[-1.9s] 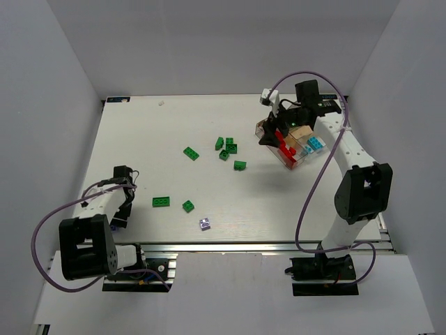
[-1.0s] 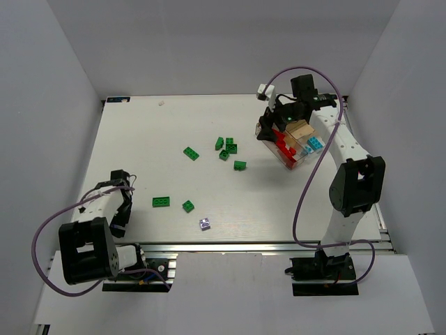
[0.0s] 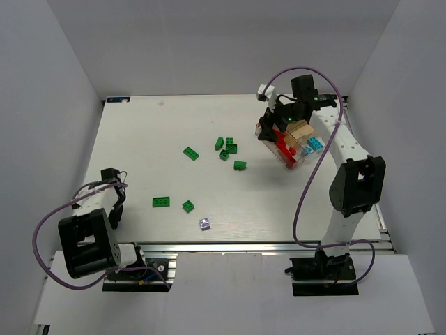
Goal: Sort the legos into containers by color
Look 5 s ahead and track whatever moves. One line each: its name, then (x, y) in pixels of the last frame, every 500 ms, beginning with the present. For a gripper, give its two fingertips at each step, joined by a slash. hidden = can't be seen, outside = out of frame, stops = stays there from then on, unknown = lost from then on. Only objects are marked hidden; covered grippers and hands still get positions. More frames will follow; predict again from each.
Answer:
purple square lego: hidden hidden hidden (253, 121) (255, 121) (255, 121) (255, 121) (255, 121) hidden (266, 117) hidden
robot's left gripper: (109, 229)/(112, 221) (139, 175)/(143, 167) (230, 117)/(236, 114) (254, 119)/(258, 113) (253, 122)/(257, 114) (254, 124)/(256, 116) (254, 124)/(257, 115) (254, 123)/(257, 115) (254, 123)/(257, 115) (255, 129)/(259, 113) (225, 137)/(232, 119)
robot's right gripper: (258, 138)/(265, 121) (272, 117)/(276, 114) (289, 111)/(299, 108) (276, 134)/(287, 122) (256, 127)/(271, 122) (257, 124)/(269, 124) (253, 125)/(264, 125) (251, 122)/(261, 121) (252, 120)/(256, 120) (260, 121)/(264, 121) (290, 119)/(296, 118)

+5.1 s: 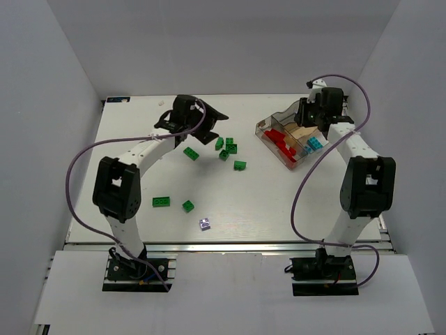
purple square lego: (205, 224) (205, 224) (205, 224) (205, 224) (205, 224) (204, 224) (208, 210) (220, 186) hidden hidden (309, 128)
robot's left gripper: (219, 135)/(228, 118) (186, 146)/(203, 134) (164, 165)/(184, 153) (148, 181)/(168, 168) (144, 193)/(163, 178) (143, 203)/(160, 187) (146, 208)/(161, 191) (153, 212)/(167, 195) (156, 211)/(170, 194) (155, 211)/(170, 194) (158, 215)/(169, 195)
robot's right gripper: (295, 119)/(301, 118) (295, 126)/(304, 123) (284, 133)/(293, 123) (246, 217)/(237, 199) (222, 226)/(214, 206) (212, 232)/(205, 214) (204, 224)/(202, 217) (241, 160)/(244, 153) (303, 123)/(310, 121) (304, 128)/(310, 127) (300, 126)/(316, 121)

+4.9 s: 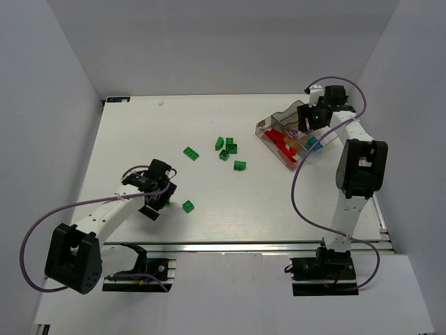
long green lego: (161, 202) (161, 202) (163, 200) (182, 171) (240, 110) (264, 103) (271, 104) (272, 106) (277, 114) (278, 114) (287, 114)
robot's left gripper: (158, 213)/(170, 194) (156, 213)/(163, 195) (156, 203)/(158, 196) (175, 166)/(179, 159) (245, 104)/(250, 101) (265, 100)/(271, 99) (264, 99)/(269, 97) (266, 104)/(271, 102) (272, 111)/(276, 108) (273, 112)/(277, 110) (272, 114)/(280, 108)
robot's right gripper: (299, 129)/(314, 124) (299, 125)/(314, 120) (296, 135)/(311, 129) (296, 134)/(313, 127) (314, 125)/(314, 125) (318, 131)/(318, 131) (312, 135)/(314, 135) (311, 136)/(313, 136) stops

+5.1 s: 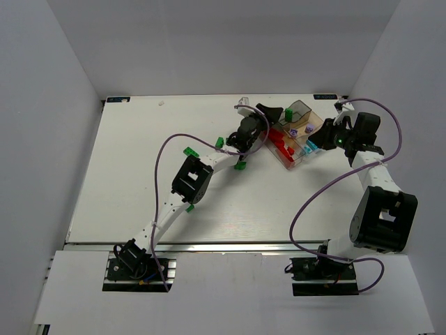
medium green lego: (240, 165) (240, 165) (240, 165) (240, 165) (244, 159) (271, 122) (284, 106) (284, 116) hidden hidden hidden
robot's left gripper: (272, 114)/(280, 108) (275, 108)/(275, 108) (205, 100)/(220, 95) (166, 184)/(184, 175) (166, 201)/(185, 191) (168, 209)/(189, 201) (170, 212)/(191, 205) (171, 215)/(192, 208) (173, 216)/(192, 211) (184, 205)/(197, 202) (186, 205)/(197, 204)
robot's right gripper: (309, 137)/(312, 137) (295, 146)/(303, 138) (250, 176)/(250, 158) (241, 171)/(245, 154) (239, 167)/(240, 164) (261, 125)/(264, 122) (283, 109)/(287, 106) (281, 116)/(292, 110) (276, 123)/(283, 118) (272, 130)/(279, 123) (272, 131)/(279, 125)

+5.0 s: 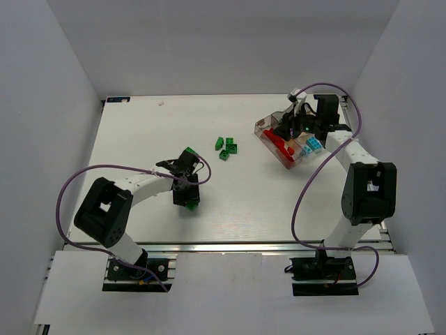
small green square lego: (191, 205) (225, 162) (269, 111) (272, 102) (275, 109) (278, 111) (278, 114) (276, 118) (274, 121) hidden hidden
robot's left gripper: (186, 205)/(197, 204) (221, 161)/(230, 160) (267, 108)/(274, 106) (268, 100)/(274, 97) (271, 108)/(277, 104) (273, 111)/(279, 108) (274, 107)/(281, 102) (274, 113)/(279, 107) (271, 122)/(277, 116) (273, 122)/(278, 116) (273, 119)/(277, 112)
robot's right gripper: (272, 131)/(279, 125) (281, 124)/(282, 124) (308, 118)/(308, 118) (312, 123)/(312, 123) (309, 123)/(309, 123) (306, 127)/(308, 127) (290, 132)/(300, 123) (285, 119)/(296, 107) (274, 122)/(284, 110) (269, 122)/(279, 112) (269, 118)/(274, 115)

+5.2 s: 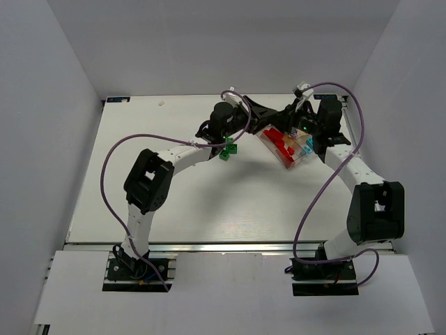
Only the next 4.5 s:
medium green lego: (231, 149) (231, 149) (231, 149) (231, 149) (231, 149) (231, 149) (231, 149) (249, 127) (279, 111) hidden
robot's left gripper: (271, 121)/(277, 112) (231, 117)/(243, 103) (184, 143)/(202, 130) (175, 161)/(194, 149) (173, 169)/(192, 157) (171, 174)/(190, 162) (171, 175)/(190, 162) (177, 174)/(196, 164) (181, 163)/(199, 153) (182, 163)/(200, 153)
robot's right gripper: (269, 118)/(273, 115) (281, 107)/(286, 105) (283, 115)/(288, 113) (276, 119)/(286, 111) (248, 146)/(249, 130) (239, 159)/(240, 144) (234, 151)/(234, 145) (246, 137)/(248, 131) (285, 112)/(291, 108) (285, 118)/(295, 111)

